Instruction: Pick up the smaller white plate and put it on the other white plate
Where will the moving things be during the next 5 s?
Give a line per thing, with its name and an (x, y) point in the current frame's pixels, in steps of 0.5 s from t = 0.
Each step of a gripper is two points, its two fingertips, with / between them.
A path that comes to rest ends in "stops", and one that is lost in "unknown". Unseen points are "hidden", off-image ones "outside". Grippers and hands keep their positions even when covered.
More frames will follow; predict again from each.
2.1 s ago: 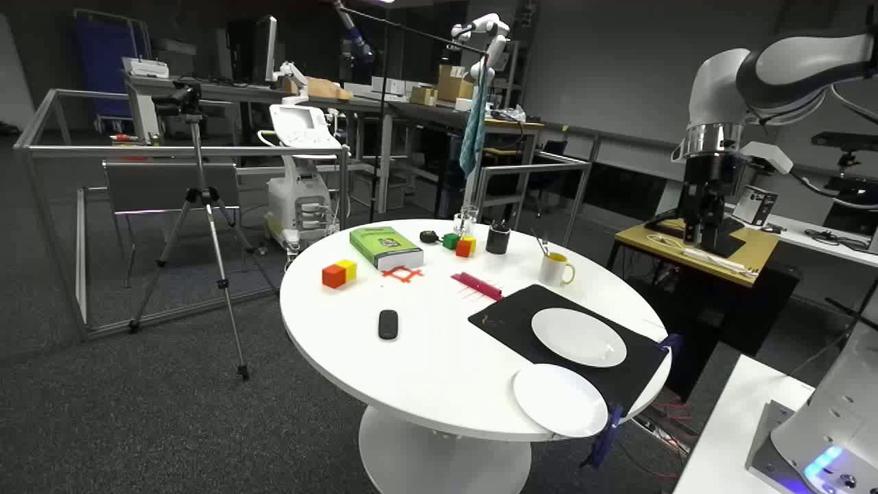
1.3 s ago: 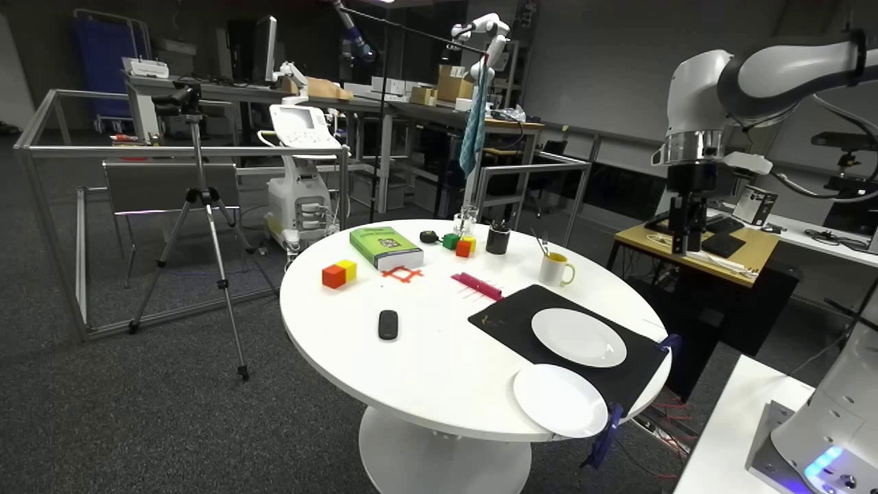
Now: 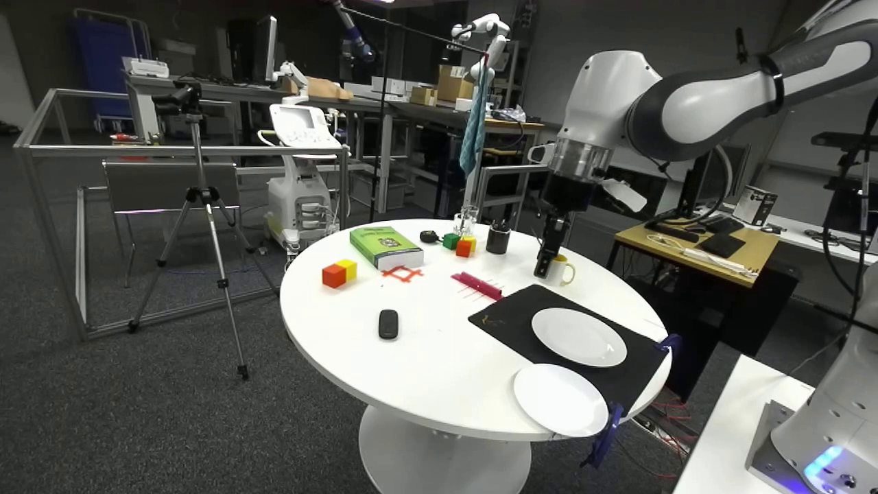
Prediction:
gripper: (539, 261)/(537, 277) (534, 294)/(525, 305) (535, 302)/(524, 314) (546, 331)/(537, 351) (592, 402)/(581, 451) (603, 391)/(610, 452) (559, 360)/(576, 417) (547, 361)/(564, 417) (563, 357)/(566, 413) (587, 361)/(589, 422) (583, 375)/(579, 435)

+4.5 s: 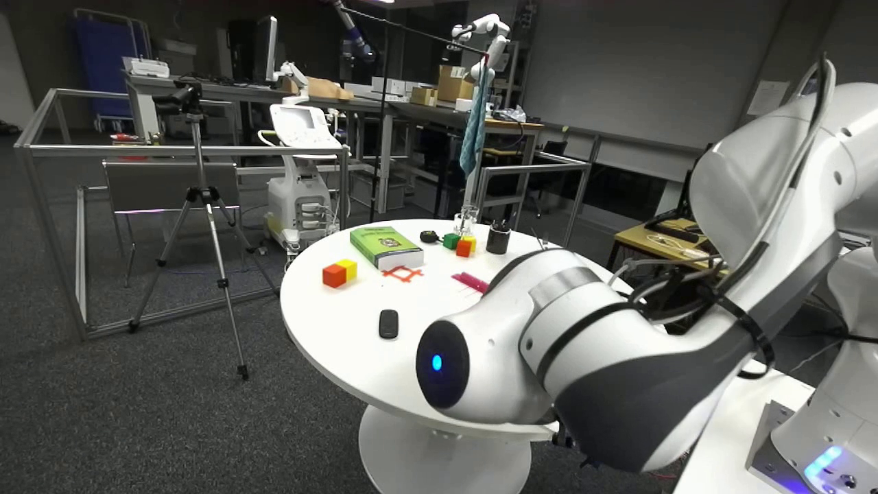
gripper: (588, 361)/(590, 422) (581, 377)/(577, 436) (564, 411)/(561, 470) (592, 421)/(596, 480) (592, 415)/(598, 475) (593, 402)/(599, 457) (580, 389)/(586, 440) (559, 385)/(565, 433) (537, 391)/(543, 439) (561, 404)/(568, 455) (605, 405)/(614, 459)

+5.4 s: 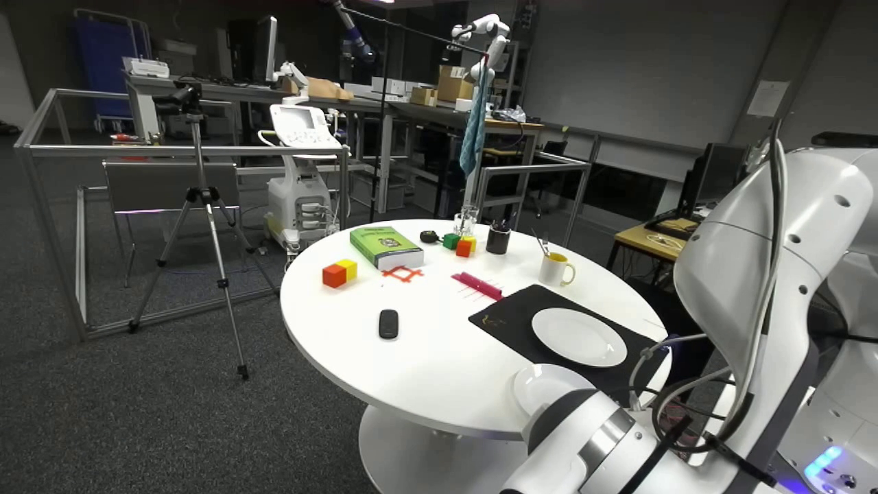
small white plate: (560, 399) (560, 399) (560, 399) (560, 399) (560, 399) (551, 386) (557, 369) (577, 355) (590, 351) hidden hidden
gripper: (611, 404)/(621, 456) (600, 399)/(608, 447) (575, 392)/(580, 437) (569, 395)/(573, 434) (571, 418)/(573, 433) (565, 410)/(565, 413) (567, 393)/(567, 396) (595, 375)/(594, 378) (625, 376)/(625, 379) (640, 365)/(640, 367) (643, 360)/(643, 362)

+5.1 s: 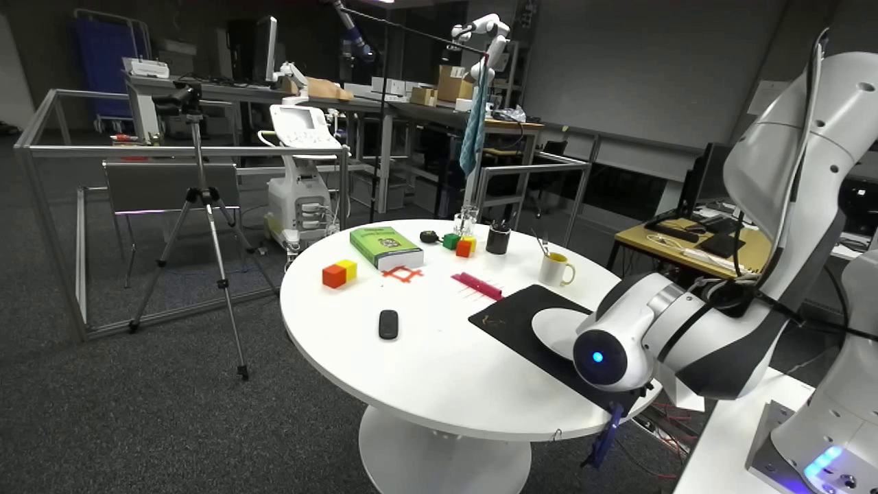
gripper: (643, 360)/(643, 362) (642, 359)/(642, 362) (619, 347)/(619, 349) (603, 336)/(602, 338) (595, 335)/(594, 337) (592, 340)/(592, 342) (594, 347)/(593, 349) (590, 349)/(590, 351) (587, 348)/(587, 351) (587, 334)/(585, 356) (581, 324)/(579, 359)

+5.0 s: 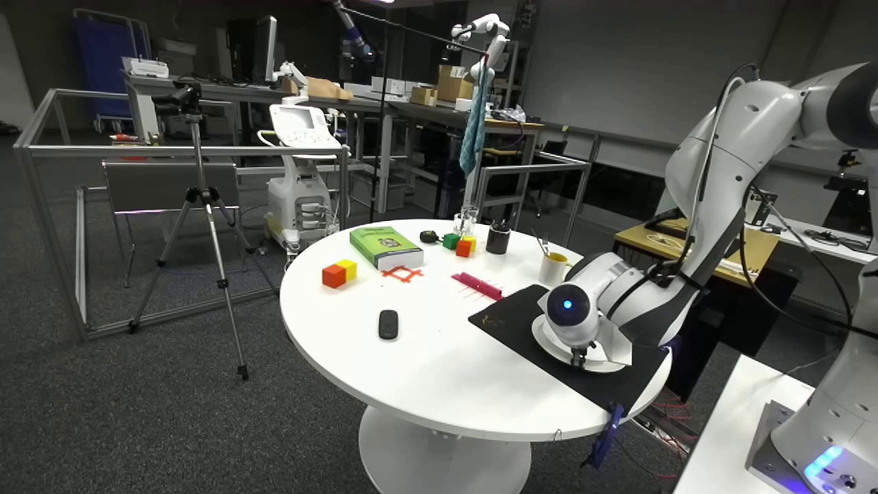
gripper: (581, 324)/(579, 359) (573, 326)/(570, 360) (576, 332)/(572, 364) (592, 322)/(584, 351) (609, 303)/(595, 327) (630, 276)/(610, 298) (657, 249)/(633, 269) (694, 219)/(665, 239) (723, 195)/(689, 213) (739, 178)/(706, 195) (739, 177)/(711, 194)

